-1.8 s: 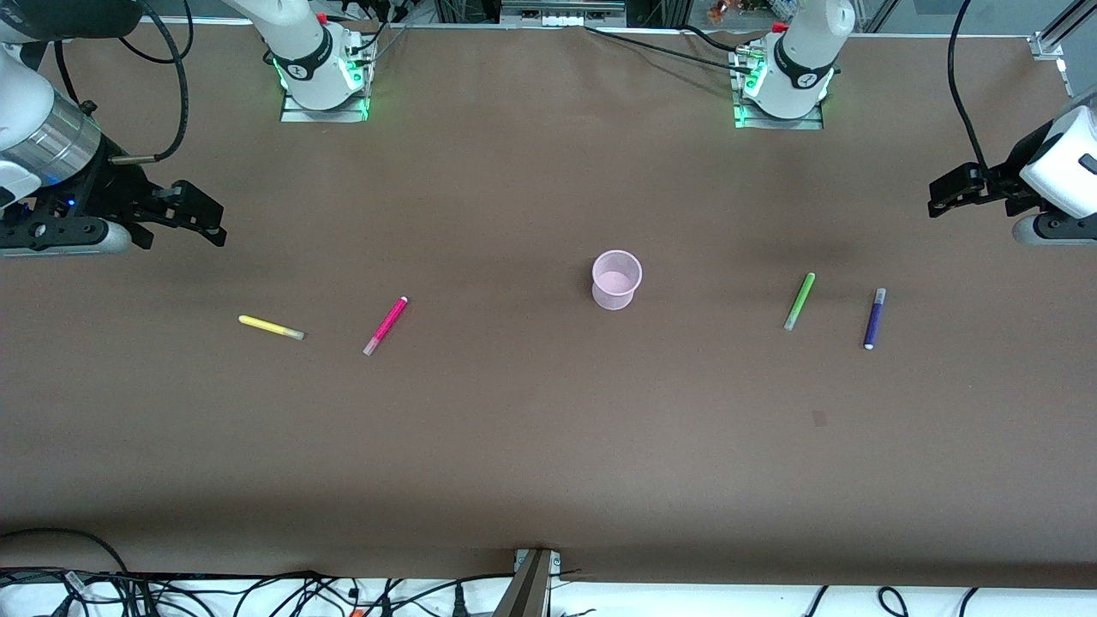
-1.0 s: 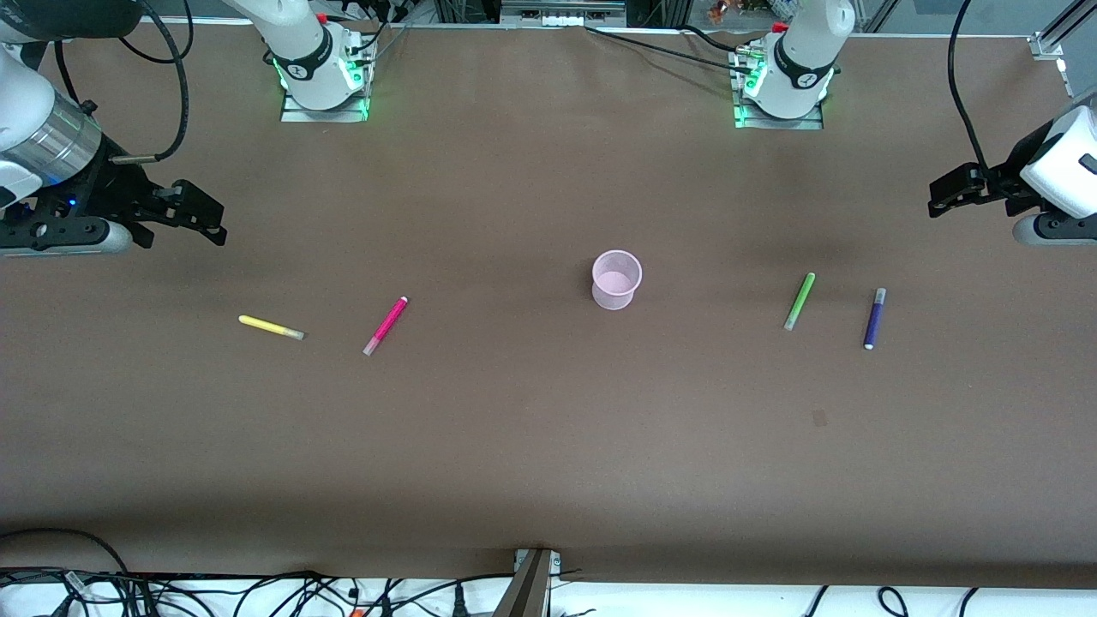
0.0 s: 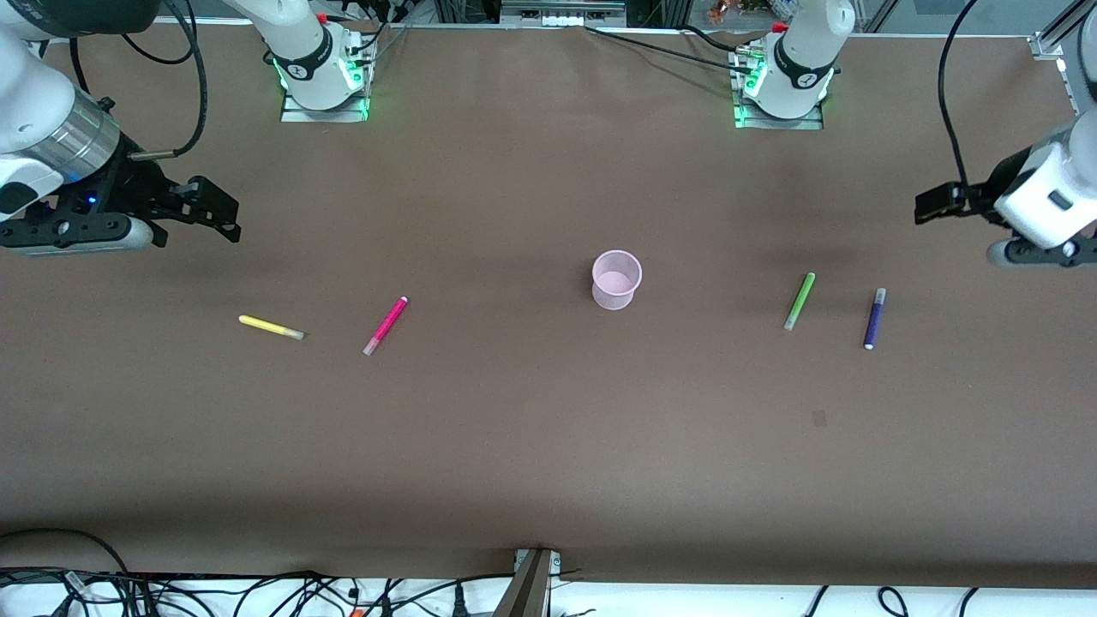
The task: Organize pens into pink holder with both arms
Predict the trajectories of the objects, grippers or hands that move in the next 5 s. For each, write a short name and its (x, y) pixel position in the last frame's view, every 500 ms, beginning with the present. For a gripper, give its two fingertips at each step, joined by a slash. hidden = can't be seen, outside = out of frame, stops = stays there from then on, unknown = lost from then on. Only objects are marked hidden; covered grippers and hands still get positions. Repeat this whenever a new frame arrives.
purple pen: (874, 319) (874, 319) (874, 319) (874, 319) (874, 319) (877, 319) (885, 319) (868, 315) (810, 303) (724, 291) (646, 289)
robot's left gripper: (918, 218)/(986, 217) (887, 289)/(945, 303) (884, 333)/(929, 356) (860, 333)/(899, 359) (850, 323)/(887, 349) (858, 327)/(882, 343) (866, 332)/(873, 337) (897, 333)/(904, 339) (824, 316)/(830, 324) (711, 299)/(715, 308) (618, 285)/(621, 294)
robot's right gripper: (168, 241)/(235, 237) (171, 241)/(238, 236) (169, 241)/(236, 237) (172, 240)/(238, 236) (171, 240)/(238, 236) (206, 265)/(269, 261) (233, 286)/(295, 281) (254, 293)/(313, 284) (296, 296)/(348, 291) (337, 280)/(383, 293) (377, 301)/(417, 318)

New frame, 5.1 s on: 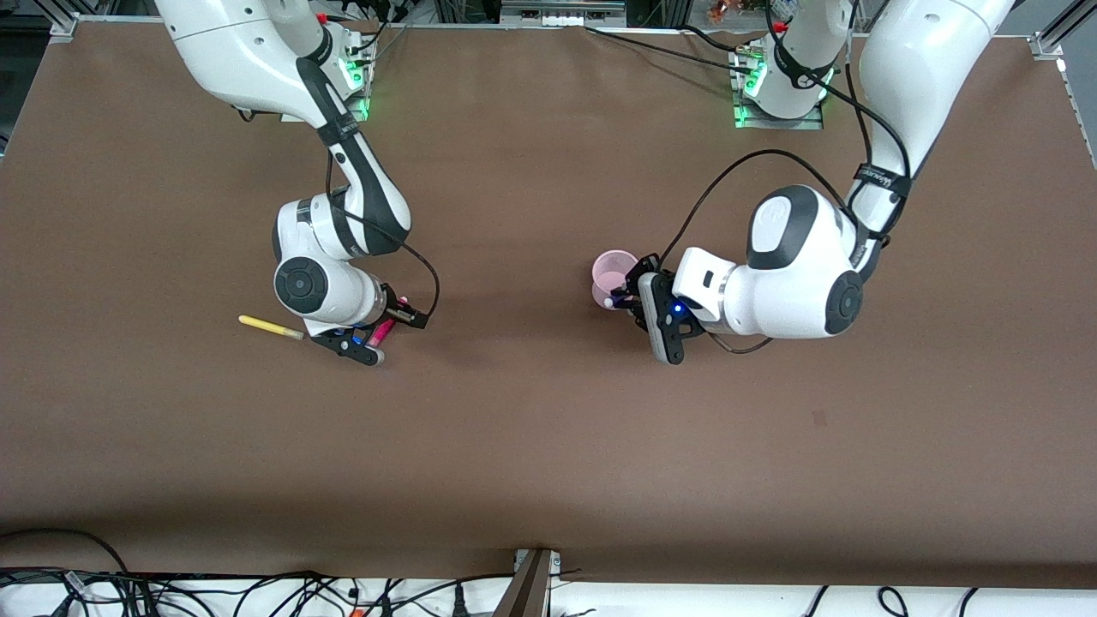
purple pen: (627, 290) (613, 285) (600, 281) (608, 278) stops
pink pen: (386, 326) (386, 326) (386, 326) (387, 326) (392, 327) (419, 325) (505, 294) (597, 276) (637, 265) (645, 259) (647, 261)
robot's left gripper: (615, 292)/(617, 302) (579, 275)/(581, 284) (586, 274)/(589, 286) (581, 245)/(590, 291) (649, 248)/(662, 301) (723, 263)/(746, 315) (792, 275)/(831, 323) (882, 240)/(943, 277) (934, 210)/(1004, 220) (948, 219)/(1016, 215) (936, 224)/(1005, 221)
robot's right gripper: (381, 302)/(418, 318) (386, 302)/(416, 316) (391, 299)/(411, 308) (396, 302)/(407, 308) (402, 304)/(409, 307) (433, 296)/(440, 300) (523, 271)/(528, 278) (625, 259)/(628, 268) (671, 248)/(671, 257) (667, 254)/(667, 263) (669, 259)/(668, 268)

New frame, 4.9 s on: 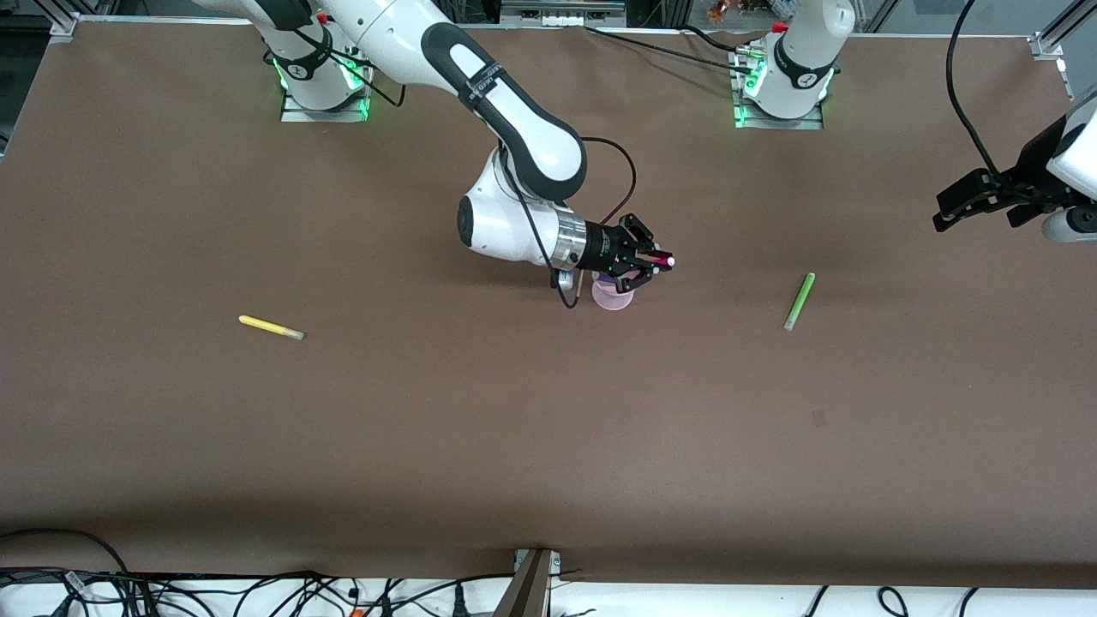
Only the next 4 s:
pink pen: (646, 260) (648, 264) (640, 268) (631, 272) (627, 273) stops
robot's right gripper: (668, 258)/(668, 267) (669, 262)/(669, 271) (665, 270)/(664, 281) (662, 255)/(660, 296) (642, 262)/(650, 309) (556, 290)/(582, 328) (422, 297)/(462, 317) (287, 244)/(343, 244) (155, 203)/(218, 192)

